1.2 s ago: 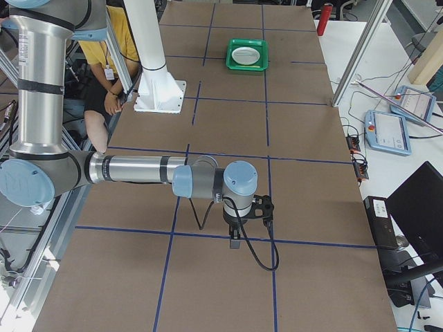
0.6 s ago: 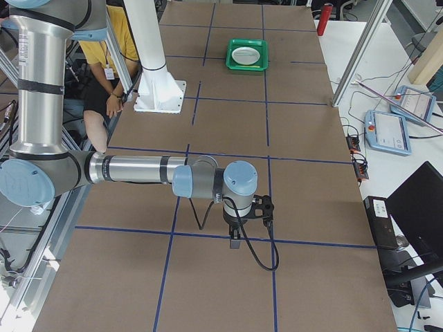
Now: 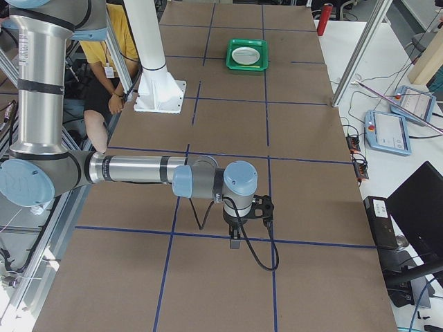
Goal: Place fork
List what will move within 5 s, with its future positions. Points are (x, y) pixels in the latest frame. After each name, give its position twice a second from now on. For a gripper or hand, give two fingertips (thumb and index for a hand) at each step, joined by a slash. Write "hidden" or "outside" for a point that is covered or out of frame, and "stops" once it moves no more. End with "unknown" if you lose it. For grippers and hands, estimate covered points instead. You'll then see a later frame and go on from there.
right gripper: outside outside (247, 20)/(247, 18) (247, 33)/(247, 31) (247, 46)/(247, 44) (247, 55)/(247, 53) (247, 55)/(247, 54) (246, 54)/(246, 53) (246, 51)/(246, 50) (246, 47)/(246, 46) (247, 47)/(247, 45)
hand on the left: (123, 107)/(120, 113) (122, 104)/(118, 109) (121, 101)/(116, 106) (119, 98)/(116, 103) (118, 95)/(116, 101) stops

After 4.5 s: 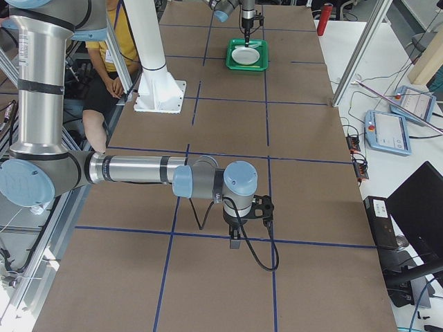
hand on the left: (117, 92)/(117, 98) (117, 92)/(117, 98) (117, 92)/(117, 98) (117, 92)/(117, 98) (117, 92)/(117, 98) (112, 74)/(113, 77) (107, 54)/(108, 52) (106, 47)/(107, 44) stops

